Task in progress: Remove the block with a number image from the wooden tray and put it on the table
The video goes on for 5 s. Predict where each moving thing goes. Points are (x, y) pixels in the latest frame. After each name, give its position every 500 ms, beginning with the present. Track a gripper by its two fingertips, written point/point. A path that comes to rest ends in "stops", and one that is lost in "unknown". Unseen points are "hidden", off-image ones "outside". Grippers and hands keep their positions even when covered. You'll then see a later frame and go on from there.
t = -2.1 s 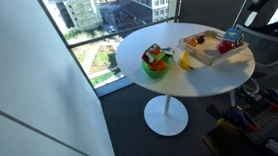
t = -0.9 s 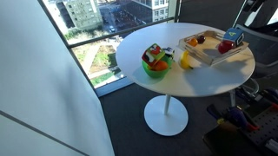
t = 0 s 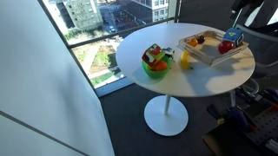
blue number block: (233, 38) (233, 38) (233, 38) (233, 38) (233, 38) (233, 38) (233, 38) (234, 37) (235, 37) (236, 36) (236, 30)
gripper: (245, 17)/(232, 19) (254, 15)/(238, 18) (256, 18)/(240, 22) (255, 21)/(240, 26) (251, 25)/(236, 29) (247, 27)/(234, 32) (244, 28)/(232, 34) (243, 31)/(231, 36) (239, 33)/(234, 36) (238, 33)/(236, 34) (240, 26)/(239, 27)

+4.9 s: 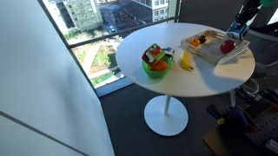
blue number block: (238, 32) (233, 24) (225, 20) (225, 20) (224, 23) (221, 32) (215, 38) (213, 40) (212, 41) (212, 41) (210, 42)
gripper: (240, 29)/(238, 29) (237, 21)/(235, 21) (229, 17)/(227, 17) (227, 16)/(226, 16) (228, 17)/(227, 18) (224, 28)/(223, 29) (218, 35)/(217, 36) (215, 37)/(214, 37) stops

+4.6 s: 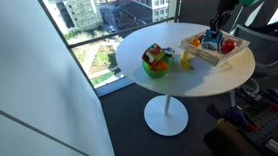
blue number block: (212, 41) (209, 43) (206, 45) (203, 47) (202, 51) (202, 56) (203, 59) stops
gripper: (215, 38)/(214, 38) (214, 38)/(213, 39) (212, 40)/(211, 41) (205, 43)/(204, 44) (204, 48)/(203, 49) (204, 52)/(203, 53) (208, 52)/(200, 55) (208, 48)/(196, 53) (209, 41)/(197, 47) (219, 34)/(206, 41) (235, 28)/(220, 36)

